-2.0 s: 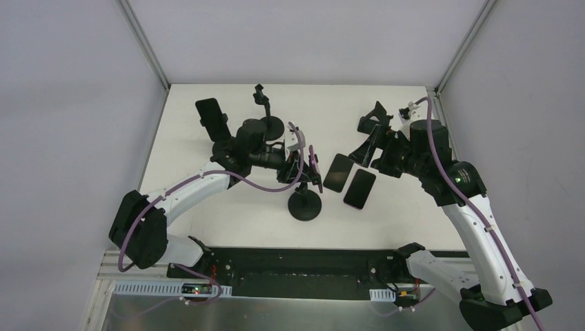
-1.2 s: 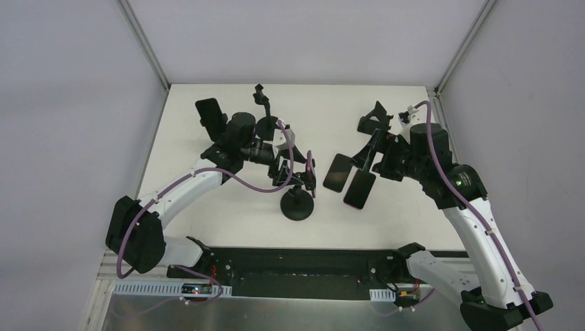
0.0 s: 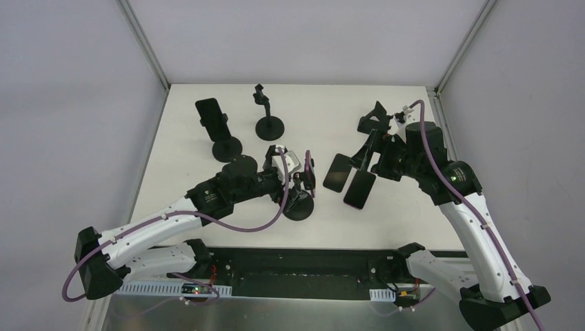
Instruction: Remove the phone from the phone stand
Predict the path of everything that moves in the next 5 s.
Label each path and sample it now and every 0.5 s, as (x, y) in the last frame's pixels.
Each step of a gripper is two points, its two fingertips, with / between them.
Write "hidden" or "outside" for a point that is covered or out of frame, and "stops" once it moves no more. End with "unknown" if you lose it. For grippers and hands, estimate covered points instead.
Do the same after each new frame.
robot's left gripper: (292, 166)/(307, 192) (297, 162)/(314, 186) (304, 159)/(321, 183) (306, 161)/(322, 184) (308, 168)/(319, 185) (311, 173)/(319, 190) (311, 177)/(314, 196) (314, 179)/(315, 198) stops
robot's right gripper: (350, 161)/(371, 168) (349, 163)/(371, 169) (349, 163)/(370, 169) (347, 164)/(369, 170) (348, 164)/(370, 170) (350, 162)/(373, 168) (332, 167)/(349, 163) (311, 189)/(325, 171) (308, 185)/(324, 165) (305, 187)/(320, 166) (299, 182)/(314, 164)

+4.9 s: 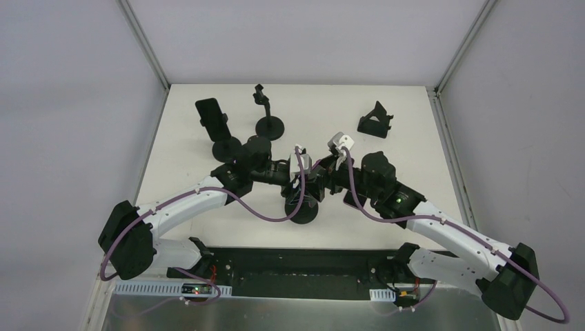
purple-cased phone: (314, 180) (315, 180) (315, 180) (316, 179) (317, 179) (318, 177) (319, 173) (320, 173) (324, 177) (327, 184) (333, 194)
robot's left gripper: (318, 177)/(318, 196) (317, 175)/(318, 194) (316, 173)/(318, 192) (317, 172)/(319, 191) (317, 172)/(319, 191) (319, 172)/(321, 191) (320, 169)/(322, 189) (319, 169)/(322, 188) (320, 170)/(322, 189) (322, 170)/(324, 189) (322, 166)/(325, 185)
robot's right gripper: (299, 183)/(315, 164) (300, 181)/(312, 164) (299, 179)/(312, 163) (299, 179)/(312, 163) (301, 178)/(314, 162) (304, 175)/(317, 160) (307, 171)/(318, 155) (309, 172)/(318, 155) (313, 175)/(320, 157) (318, 183)/(323, 163) (326, 201)/(326, 179)

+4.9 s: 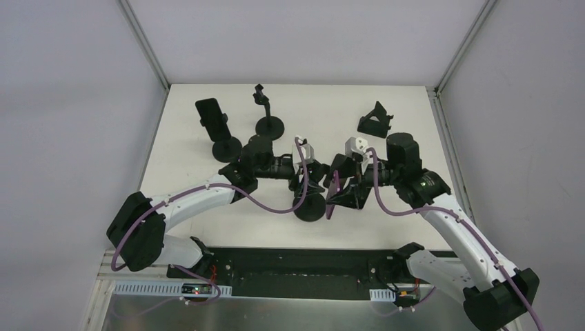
purple-cased phone: (333, 194) (338, 193) (331, 161) (323, 154) (318, 160) stops
black round-base phone stand: (310, 192) (303, 178) (281, 180) (274, 184) (271, 186) (271, 186) (271, 186) (271, 186) (279, 166) (295, 127) (305, 111)
robot's left gripper: (323, 167)/(325, 186) (311, 151)/(319, 168) (287, 156)/(297, 171) (275, 161)/(286, 176) (274, 161)/(285, 176) (275, 161)/(285, 177) (275, 162)/(286, 177) (276, 162)/(286, 178) (285, 144)/(295, 159) (303, 98)/(314, 111) (312, 82)/(322, 94)
robot's right gripper: (326, 200)/(326, 178) (330, 195)/(335, 176) (328, 145)/(345, 150) (315, 136)/(332, 145) (314, 148)/(331, 155) (312, 150)/(329, 157) (313, 149)/(330, 156) (312, 149)/(332, 156) (328, 118)/(350, 128) (352, 158)/(374, 169) (359, 168)/(380, 181)

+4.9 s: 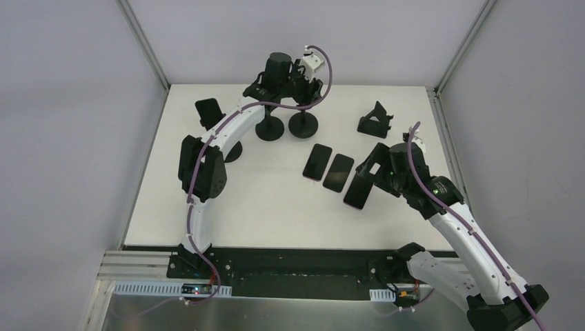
black round-base phone stand: (223, 139) (223, 139) (223, 139) (223, 139) (223, 139) (223, 139) (223, 139) (226, 141) (248, 154) (270, 174) (285, 192)
black phone: (213, 120) (213, 120) (213, 120) (213, 120) (213, 120) (213, 120) (213, 120) (216, 122) (239, 136) (262, 158) (275, 178)
robot's left gripper: (311, 84)/(322, 96) (313, 85)/(324, 96) (304, 78)/(323, 92) (270, 52)/(297, 66) (200, 107)/(226, 103) (190, 111)/(216, 105) (195, 109)/(220, 103) (205, 105)/(224, 102) (225, 117)/(245, 116) (256, 139)/(274, 143) (279, 155)/(291, 166)
robot's right gripper: (358, 168)/(380, 180) (360, 170)/(382, 182) (358, 172)/(381, 183) (359, 173)/(382, 184) (351, 167)/(374, 176) (348, 169)/(371, 177) (347, 170)/(369, 178) (346, 170)/(369, 178) (346, 173)/(369, 181) (345, 173)/(368, 181) (339, 174)/(361, 181)

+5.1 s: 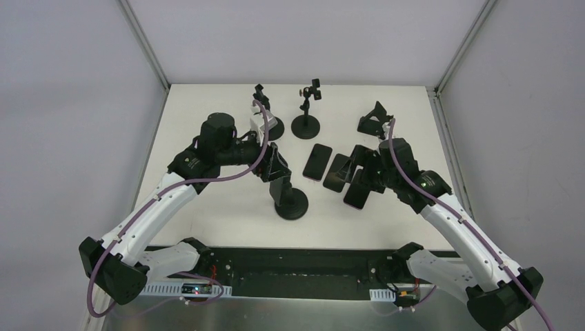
black round-base phone stand: (289, 196) (295, 202) (298, 208) (305, 212) (293, 217) (292, 208) (292, 214) (293, 221) (293, 221) (289, 207) (292, 201)
black phone: (278, 183) (279, 191) (283, 196) (286, 199) (287, 200) (289, 192) (289, 195) (286, 202) (285, 202) (282, 191) (281, 182)
robot's left gripper: (281, 157)/(291, 170) (292, 168)/(293, 187) (297, 174)/(293, 194) (299, 181)/(289, 202) (300, 184)/(288, 206) (298, 170)/(295, 192) (298, 176)/(293, 197) (298, 183)/(289, 204) (298, 183)/(289, 205) (294, 170)/(293, 191) (289, 158)/(295, 177)
robot's right gripper: (337, 175)/(358, 181) (319, 188)/(331, 180) (308, 214)/(312, 191) (309, 227)/(311, 201) (312, 224)/(315, 197) (302, 216)/(309, 191) (296, 212)/(303, 184) (298, 212)/(300, 184) (291, 210)/(293, 182) (295, 203)/(301, 175) (302, 202)/(310, 175)

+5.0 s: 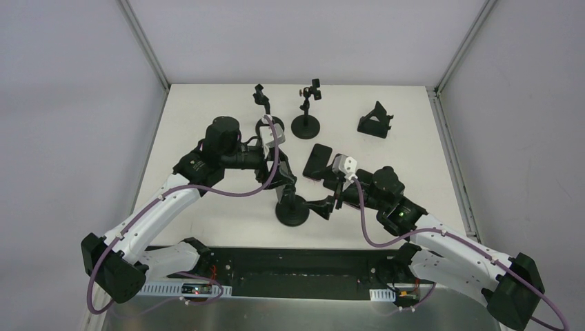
black round-base phone stand: (292, 201) (292, 198) (292, 198) (292, 198) (292, 198) (292, 198) (292, 198) (292, 197) (297, 195) (303, 195) (308, 197)
black phone: (281, 182) (281, 180) (283, 180) (283, 180) (282, 180) (282, 180) (283, 180) (285, 182) (294, 184) (303, 184) (310, 186)
robot's left gripper: (289, 159)/(295, 177) (286, 156)/(293, 175) (286, 154)/(296, 178) (286, 149)/(297, 173) (279, 133)/(293, 156) (259, 127)/(277, 136) (266, 140)/(281, 144) (273, 156)/(287, 160) (274, 161)/(287, 166) (278, 167)/(290, 173) (285, 172)/(297, 180)
robot's right gripper: (302, 202)/(310, 175) (301, 202)/(310, 175) (302, 203)/(311, 177) (304, 202)/(313, 177) (293, 199)/(306, 177) (282, 182)/(302, 165) (281, 187)/(301, 171) (281, 186)/(301, 172) (292, 187)/(310, 173) (300, 185)/(317, 170) (310, 189)/(324, 172)

